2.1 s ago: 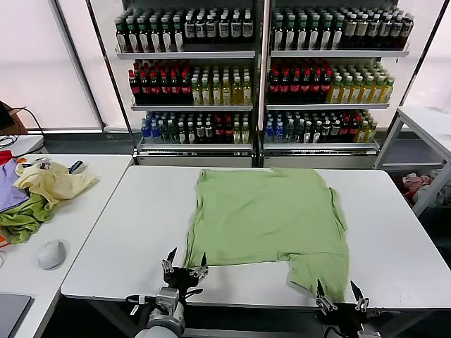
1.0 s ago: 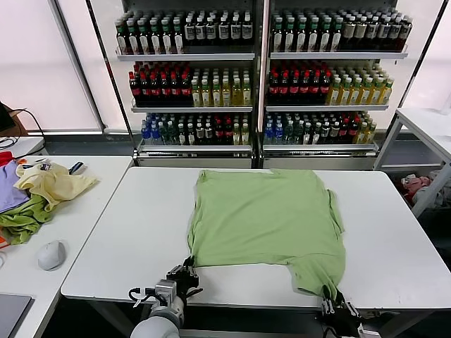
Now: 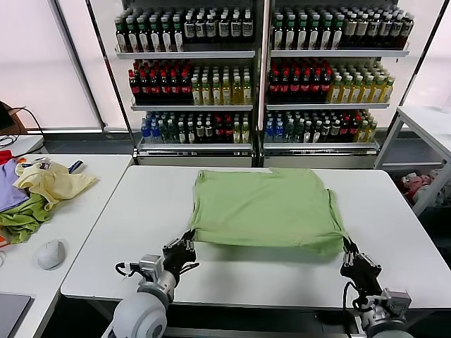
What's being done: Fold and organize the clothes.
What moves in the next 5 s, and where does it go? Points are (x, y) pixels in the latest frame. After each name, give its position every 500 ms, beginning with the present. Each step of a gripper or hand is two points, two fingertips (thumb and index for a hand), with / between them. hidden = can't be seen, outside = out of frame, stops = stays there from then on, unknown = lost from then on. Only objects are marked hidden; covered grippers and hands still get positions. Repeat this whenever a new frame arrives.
light green shirt: (268, 210) (266, 205) (265, 204) (265, 204) (265, 204) (264, 205) (263, 214) (263, 226) (262, 233) stops
left gripper: (192, 230)/(195, 230) (194, 219)/(198, 219) (194, 214)/(197, 214) (188, 215)/(201, 218) (187, 219)/(206, 224) (193, 224)/(200, 225) (190, 233)/(197, 235) (183, 244)/(194, 246) (177, 238)/(196, 242) (175, 210)/(200, 213) (179, 199)/(200, 200)
right gripper: (344, 237)/(348, 237) (339, 217)/(343, 217) (327, 210)/(332, 211) (325, 213)/(344, 212) (327, 225)/(349, 224) (330, 229)/(340, 230) (333, 235)/(343, 235) (336, 243)/(349, 241) (331, 232)/(353, 230) (312, 199)/(339, 199) (298, 182)/(321, 182)
human hand: outside outside outside outside outside outside outside outside outside (435, 135)/(450, 117) (426, 142)/(444, 118)

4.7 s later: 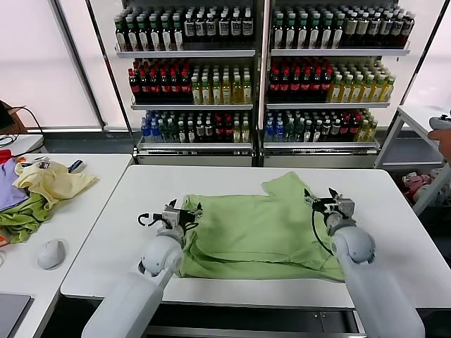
light green shirt: (262, 233) (262, 233) (260, 233) (258, 233) (256, 235) (258, 240) (260, 245) (261, 247) (261, 247) (256, 247) (228, 246)
left gripper: (175, 199)/(200, 202) (182, 199)/(199, 199) (186, 199)/(196, 199) (189, 199)/(193, 199) (187, 203)/(191, 203) (188, 214)/(191, 213) (188, 224)/(192, 223) (183, 230)/(195, 230) (173, 232)/(200, 234) (175, 240)/(190, 240) (151, 239)/(157, 238)
right gripper: (304, 188)/(329, 188) (295, 178)/(316, 178) (293, 181)/(305, 181) (293, 183)/(297, 182) (298, 186)/(302, 185) (309, 201)/(313, 201) (320, 217)/(323, 217) (319, 227)/(331, 227) (309, 233)/(337, 233) (305, 233)/(333, 234) (304, 229)/(331, 229)
human hand: (428, 135)/(450, 114) (424, 146)/(440, 121) (425, 149)/(442, 122) (431, 148)/(444, 122) (446, 137)/(450, 118) outside outside outside outside outside (414, 145)/(445, 116)

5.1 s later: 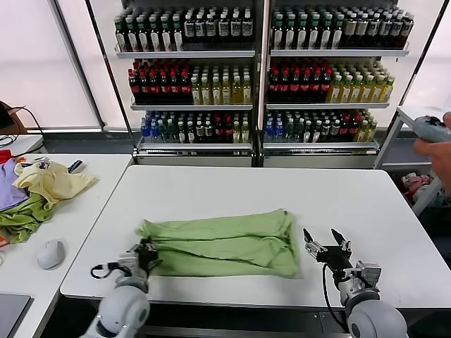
light green shirt: (222, 246) (197, 239) (218, 241) (224, 243) (224, 243) (224, 243) (220, 242) (211, 240) (202, 239) (145, 215) (187, 214)
left gripper: (145, 238)/(149, 237) (130, 208)/(135, 206) (199, 208)/(204, 207) (240, 208)/(252, 206) (215, 219)/(232, 218) (191, 229)/(213, 230) (175, 233)/(196, 234) (172, 229)/(184, 229) (169, 224)/(173, 223) (136, 193)/(140, 192) (204, 201)/(208, 201)
right gripper: (304, 228)/(331, 228) (302, 226)/(330, 227) (304, 225)/(332, 225) (302, 224)/(330, 224) (301, 223)/(329, 223) (300, 223)/(328, 223) (299, 222)/(327, 222) (299, 222)/(328, 222) (300, 222)/(328, 222) (298, 219)/(327, 219) (303, 216)/(331, 217)
human hand: (414, 145)/(445, 116) outside outside outside outside outside outside outside (420, 128)/(445, 121) outside outside

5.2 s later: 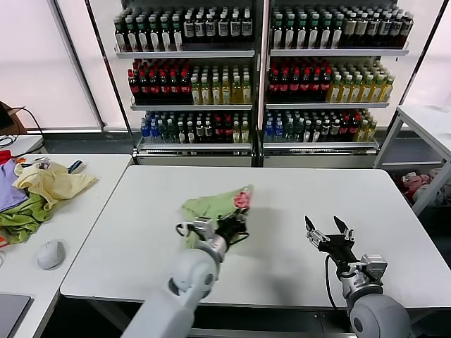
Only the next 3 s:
light green shirt: (214, 216) (243, 227) (243, 227) (243, 227) (263, 222) (279, 222) (280, 222)
left gripper: (241, 208)/(245, 208) (268, 204)/(290, 209) (205, 199)/(232, 203) (175, 215)/(204, 216) (174, 224)/(203, 226) (177, 225)/(207, 228) (178, 225)/(209, 228)
right gripper: (305, 215)/(334, 216) (302, 212)/(330, 212) (278, 218)/(304, 218) (271, 225)/(284, 223) (294, 218)/(301, 219) (314, 207)/(330, 206) (321, 211)/(350, 208)

